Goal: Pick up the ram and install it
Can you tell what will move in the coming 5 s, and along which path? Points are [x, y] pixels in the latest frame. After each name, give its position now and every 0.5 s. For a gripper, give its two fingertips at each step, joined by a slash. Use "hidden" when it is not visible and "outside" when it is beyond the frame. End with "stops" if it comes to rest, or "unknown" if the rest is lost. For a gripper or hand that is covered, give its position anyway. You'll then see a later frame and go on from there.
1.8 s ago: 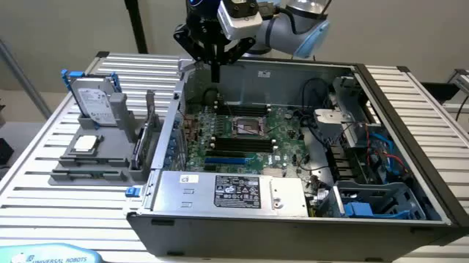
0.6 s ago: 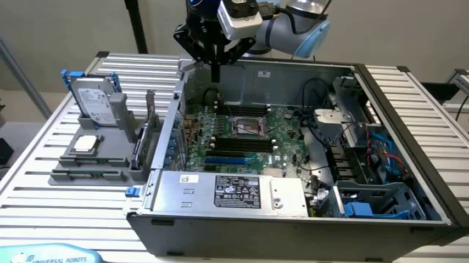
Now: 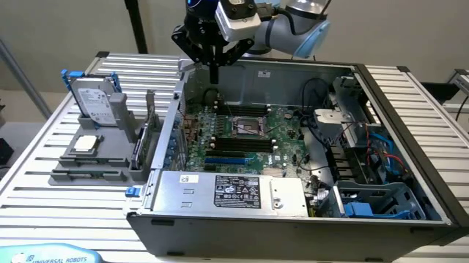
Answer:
gripper: [214, 81]/[214, 81] [203, 84]/[202, 84] [190, 86]/[189, 86] [177, 87]/[177, 87] [164, 88]/[164, 88] [152, 89]/[151, 89] [139, 90]/[138, 90] [126, 91]/[126, 91] [113, 93]/[113, 93] [100, 95]/[100, 95] [87, 97]/[87, 97]

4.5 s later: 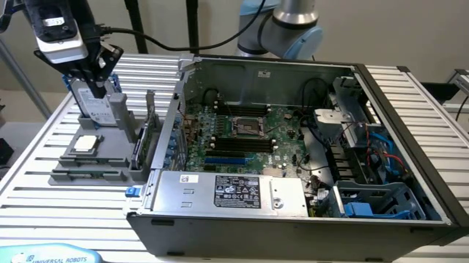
gripper: [100, 95]/[100, 95] [87, 97]/[87, 97] [74, 99]/[74, 99] [63, 101]/[62, 101] [60, 101]/[60, 101] stops

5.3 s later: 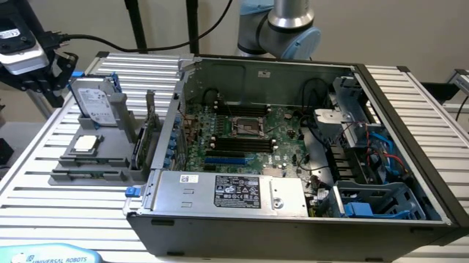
gripper: [59, 104]/[58, 104] [58, 105]/[57, 105] [57, 106]/[57, 106] [58, 107]/[57, 107] [58, 109]/[58, 109] [58, 110]/[58, 110] [59, 112]/[58, 112] [59, 113]/[59, 114] [60, 115]/[59, 115] stops

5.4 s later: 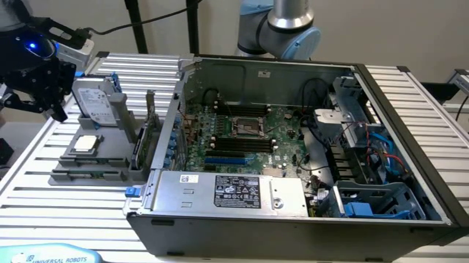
gripper: [60, 118]/[60, 118] [61, 119]/[61, 119] [62, 120]/[62, 120] [64, 121]/[63, 121] [66, 123]/[66, 123] [68, 124]/[68, 124] [71, 127]/[71, 127] [72, 132]/[72, 132] [73, 135]/[73, 135] [73, 139]/[73, 140] [76, 139]/[72, 147]

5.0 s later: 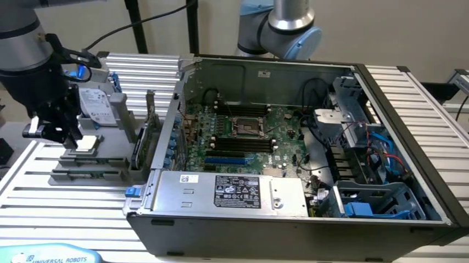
gripper: [76, 139]/[72, 147] [78, 142]/[74, 150] [80, 145]/[76, 154] [81, 150]/[77, 159] [82, 154]/[78, 163] [83, 158]/[79, 167] [85, 161]/[81, 170] [87, 164]/[83, 173] [88, 167]/[85, 175] stops

